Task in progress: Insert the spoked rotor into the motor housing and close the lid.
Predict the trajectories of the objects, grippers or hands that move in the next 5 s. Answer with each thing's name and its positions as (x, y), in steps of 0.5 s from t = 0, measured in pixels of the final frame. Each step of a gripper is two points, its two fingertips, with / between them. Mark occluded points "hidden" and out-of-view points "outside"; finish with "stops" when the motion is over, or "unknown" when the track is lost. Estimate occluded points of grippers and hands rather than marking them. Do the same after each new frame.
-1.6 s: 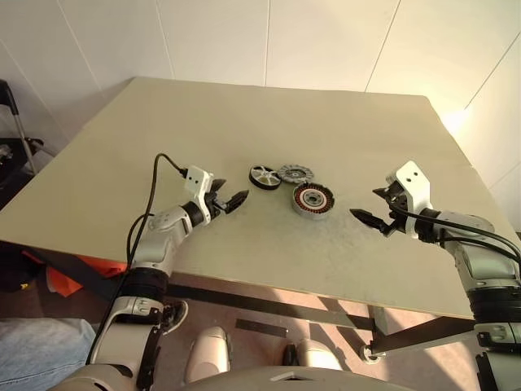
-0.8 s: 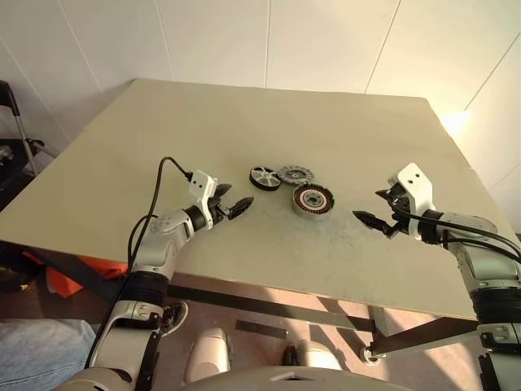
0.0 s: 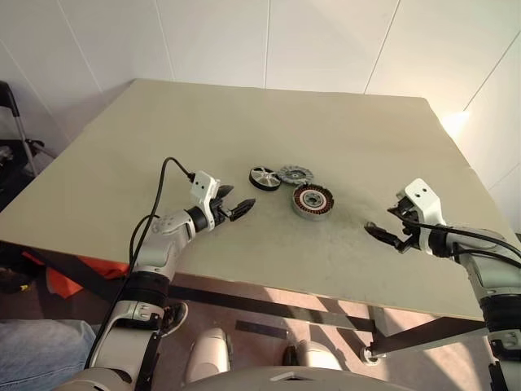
right gripper: (364, 226)/(388, 210) (365, 219)/(378, 210) (360, 211)/(365, 208) (333, 206)/(338, 203) (305, 200)/(310, 197) (309, 200)/(313, 197) (309, 204)/(322, 191) (309, 190)/(313, 187) (307, 195)/(310, 192) (306, 191)/(310, 189) (301, 199)/(305, 196)

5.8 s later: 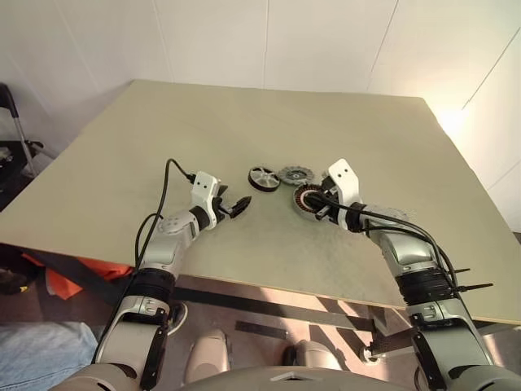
spoked rotor: (265, 178) (264, 178) (263, 178) (263, 178) (265, 178) (268, 179) (278, 180) (272, 187) (276, 193) (301, 188) (317, 188)
grey finned lid: (296, 175) (295, 175) (295, 175) (295, 175) (297, 175) (300, 175) (310, 177) (306, 176) (304, 175) stops
motor housing with copper coils: (313, 202) (312, 202) (312, 202) (314, 202) (315, 202) (317, 202) (328, 205) (324, 204) stops
left gripper: (228, 186)/(252, 196) (228, 187)/(252, 198) (228, 188)/(252, 199) (229, 188)/(252, 198) (230, 186)/(254, 192) (239, 183)/(260, 181) (269, 184)/(279, 183) (271, 191)/(279, 191) (279, 198)/(287, 200) (304, 195)/(312, 197) (319, 195)/(328, 196)
right gripper: (304, 199)/(308, 196) (308, 197)/(312, 195) (311, 192)/(314, 190) (316, 175)/(319, 173) (317, 174)/(321, 172) (319, 172)/(323, 171) (320, 171)/(324, 169) (335, 171)/(338, 169) (352, 170)/(355, 169) (358, 174)/(361, 172) (361, 177)/(364, 175)

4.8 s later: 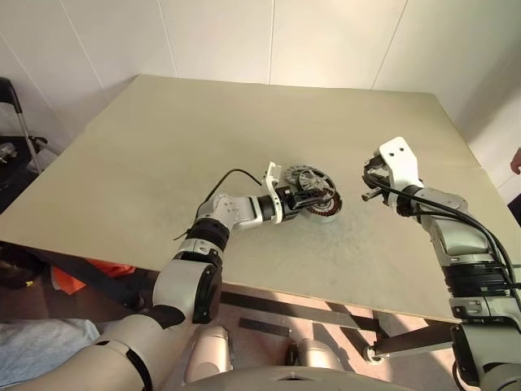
grey finned lid: (302, 175) (303, 175) (303, 175) (305, 175) (308, 176) (308, 176) (308, 176) (309, 176) stops
right gripper: (361, 177)/(365, 174) (359, 178)/(363, 176) (357, 180)/(360, 178) (354, 178)/(357, 176) (342, 179)/(348, 175) (328, 186)/(336, 178) (323, 186)/(332, 179) (319, 188)/(327, 182) (324, 191)/(332, 186) (328, 189)/(336, 182) (325, 186)/(337, 175)

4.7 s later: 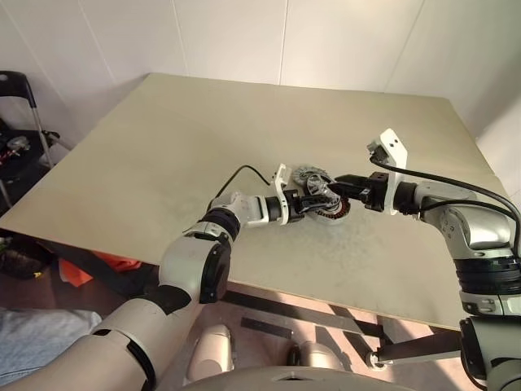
spoked rotor: (323, 190) (323, 191) (322, 191) (322, 191) (322, 191) (322, 191) (328, 192) (333, 194) (335, 200) stops
left gripper: (323, 197)/(331, 199) (323, 198)/(331, 200) (323, 200)/(331, 203) (323, 200)/(331, 203) (323, 200)/(331, 202) (323, 200)/(331, 201) (319, 204)/(332, 199) (295, 210)/(304, 207) (278, 206)/(288, 201) stops
right gripper: (327, 186)/(335, 178) (323, 187)/(338, 173) (320, 195)/(333, 181) (321, 194)/(331, 183) (322, 193)/(329, 186) (323, 191)/(328, 187) (329, 191)/(333, 188) (334, 193)/(339, 189) (338, 198)/(343, 193) (333, 200)/(341, 190) (324, 201)/(341, 187)

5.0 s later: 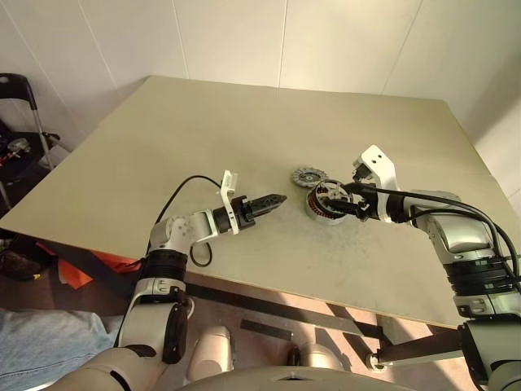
spoked rotor: (333, 199) (327, 201) (324, 201) (324, 202) (323, 201) (324, 202) (320, 201) (321, 200) (308, 188) (298, 190) (291, 192)
grey finned lid: (310, 178) (308, 176) (307, 176) (306, 177) (305, 177) (306, 177) (301, 177) (307, 176) (312, 174) (308, 179) (297, 186)
motor housing with copper coils: (327, 206) (325, 205) (324, 205) (324, 205) (323, 205) (324, 205) (320, 204) (321, 203) (308, 192) (297, 194) (291, 195)
left gripper: (278, 203)/(287, 197) (276, 204)/(285, 198) (270, 201)/(279, 195) (267, 200)/(276, 195) (261, 198)/(274, 200) (251, 200)/(267, 206) (253, 201)/(269, 208) (253, 201)/(269, 208) (249, 201)/(265, 207) (241, 204)/(257, 210) (237, 206)/(253, 212)
right gripper: (324, 201)/(341, 187) (321, 197)/(336, 181) (312, 202)/(328, 188) (317, 198)/(326, 192) (338, 208)/(344, 203) (335, 229)/(339, 204) (325, 230)/(329, 197) (320, 217)/(324, 185) (301, 199)/(316, 179) (283, 191)/(298, 178) (273, 189)/(282, 174)

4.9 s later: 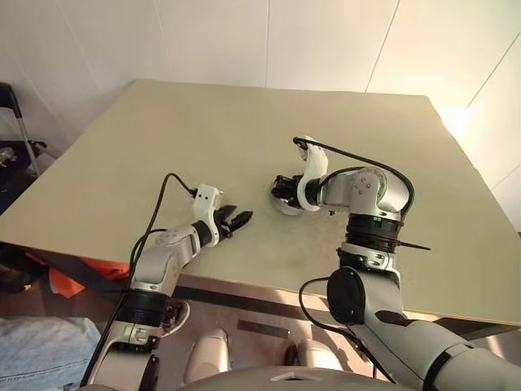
spoked rotor: (290, 193) (296, 187) (279, 196) stops
grey finned lid: (296, 187) (301, 185) (316, 192) (318, 192) (320, 192) (320, 188) (314, 177) (302, 170) (288, 173) (279, 174) (280, 175)
motor housing with copper coils: (290, 196) (295, 191) (279, 200) stops
left gripper: (237, 206)/(253, 212) (239, 206)/(255, 212) (244, 201)/(260, 208) (245, 198)/(260, 205) (245, 194)/(260, 202) (242, 191)/(257, 199) (241, 191)/(256, 198) (240, 191)/(255, 198) (238, 191)/(254, 198) (238, 192)/(253, 198) (235, 195)/(250, 200)
right gripper: (271, 191)/(281, 178) (278, 178)/(287, 160) (274, 157)/(289, 169) (301, 170)/(314, 184) (329, 182)/(339, 199) (328, 184)/(337, 201) (310, 172)/(318, 185) (295, 160)/(303, 170) (285, 153)/(298, 159) (272, 155)/(291, 152) (266, 170)/(283, 160)

